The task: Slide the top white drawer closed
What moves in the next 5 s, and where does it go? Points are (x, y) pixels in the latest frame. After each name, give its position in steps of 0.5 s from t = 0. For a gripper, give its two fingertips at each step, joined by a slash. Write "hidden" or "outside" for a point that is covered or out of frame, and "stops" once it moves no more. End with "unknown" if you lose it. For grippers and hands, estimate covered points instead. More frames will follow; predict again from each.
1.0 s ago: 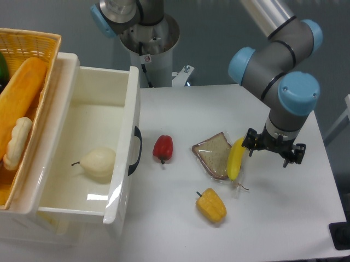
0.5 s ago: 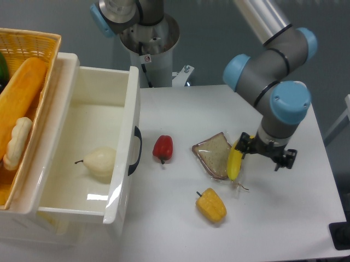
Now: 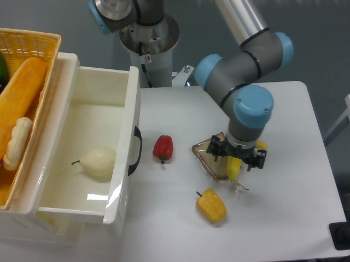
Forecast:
white drawer with black handle: (92, 147) (92, 147) (92, 147) (92, 147) (92, 147) (90, 147) (84, 145) (69, 145) (56, 144) (47, 144) (42, 145)
pale pear: (98, 162) (98, 162) (98, 162) (98, 162) (98, 162) (97, 161) (91, 160) (76, 158) (65, 157) hidden hidden
gripper: (248, 168)/(218, 157) (231, 168)/(199, 162) (186, 173)/(183, 173) (165, 160)/(165, 160) (151, 153)/(151, 153) (144, 149)/(144, 149) (137, 145)/(137, 145) (124, 142)/(124, 142) (110, 142)/(110, 142) (101, 142)/(101, 142) (96, 145)/(96, 145)

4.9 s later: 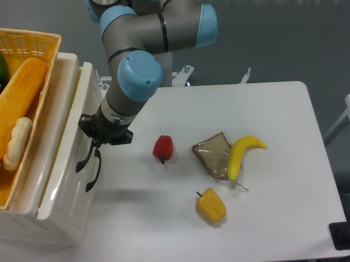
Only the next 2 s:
gripper: (97, 142)/(97, 142) (97, 146)/(94, 145) (178, 152)/(144, 147) (257, 148)/(225, 151) (296, 143)/(264, 139)

